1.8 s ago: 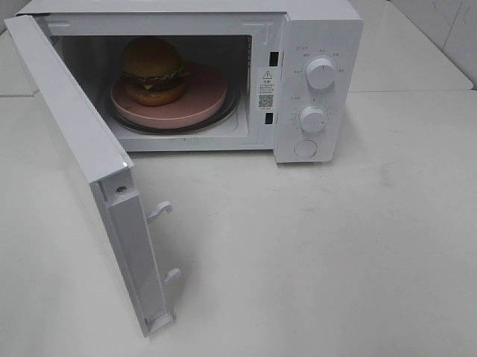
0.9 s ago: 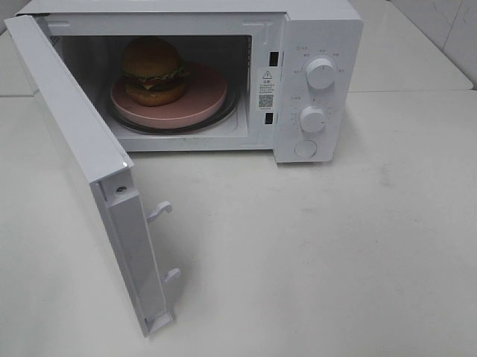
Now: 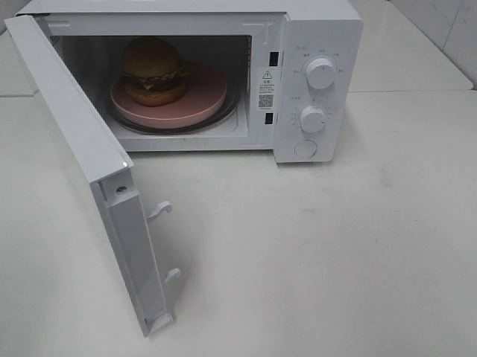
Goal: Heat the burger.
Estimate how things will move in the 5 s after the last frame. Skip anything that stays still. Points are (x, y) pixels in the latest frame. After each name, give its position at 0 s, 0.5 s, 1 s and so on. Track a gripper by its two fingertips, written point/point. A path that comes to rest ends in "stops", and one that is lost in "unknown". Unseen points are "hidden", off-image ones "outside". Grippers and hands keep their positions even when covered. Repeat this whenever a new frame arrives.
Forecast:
white microwave door: (86, 161) (86, 161) (86, 161) (90, 160) (93, 159) (119, 147) (143, 129) (157, 109) (158, 99) (159, 94) (159, 94)
left gripper: outside outside outside outside (66, 153)/(70, 158) (101, 138)/(106, 143) (138, 106)/(144, 109) (162, 74)/(168, 76) (193, 72)/(200, 74) (212, 74)/(219, 77) (224, 100)/(230, 103)

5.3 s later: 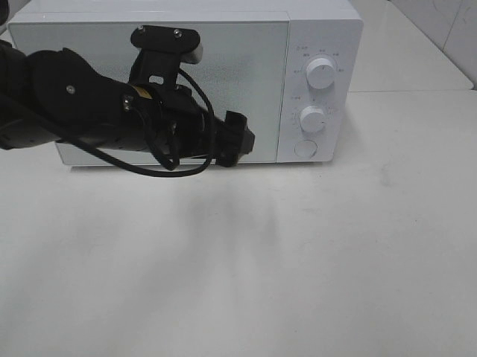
left gripper: (247, 137)/(251, 142) (200, 212)/(205, 211) (50, 187)/(56, 183) outside outside outside outside outside outside outside outside

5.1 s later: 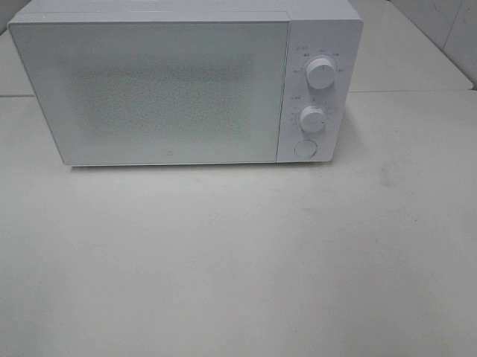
right gripper: outside outside outside (433, 92)/(471, 86) (412, 101)/(453, 97) (376, 117)/(423, 114) (341, 132)/(392, 131) (318, 135)/(372, 135) (304, 132)/(358, 132) (296, 122)/(347, 122) (290, 117)/(339, 117)

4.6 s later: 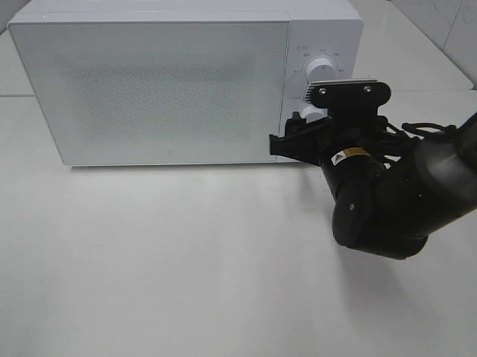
right gripper: (294, 119)/(345, 119) (288, 117)/(338, 117) (288, 119)/(337, 119) (288, 119)/(337, 119) (299, 118)/(326, 119) (299, 118)/(326, 119) (300, 115)/(325, 122) (302, 112)/(324, 126) (307, 108)/(318, 130) (312, 106)/(313, 132) (314, 107)/(311, 132)

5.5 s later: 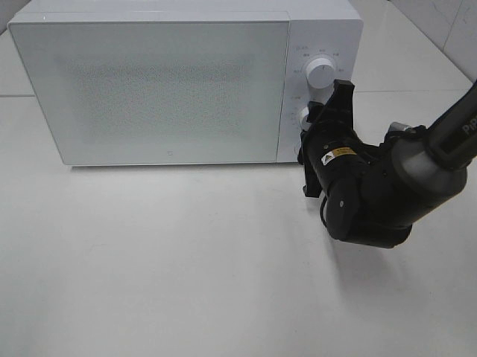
right gripper: (315, 107)/(309, 132) (320, 106)/(311, 139) (326, 105)/(315, 150) (318, 105)/(320, 152) (300, 130)/(317, 170) (301, 180)/(314, 201) (324, 235)/(335, 243) (361, 201)/(371, 214) (417, 211)/(426, 231) outside outside

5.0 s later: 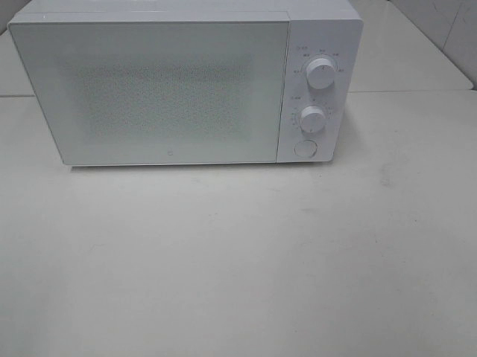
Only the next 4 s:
right gripper: outside outside outside outside outside (444, 68)/(476, 65) (407, 95)/(446, 94) (357, 132)/(405, 134) (323, 157)/(379, 160)

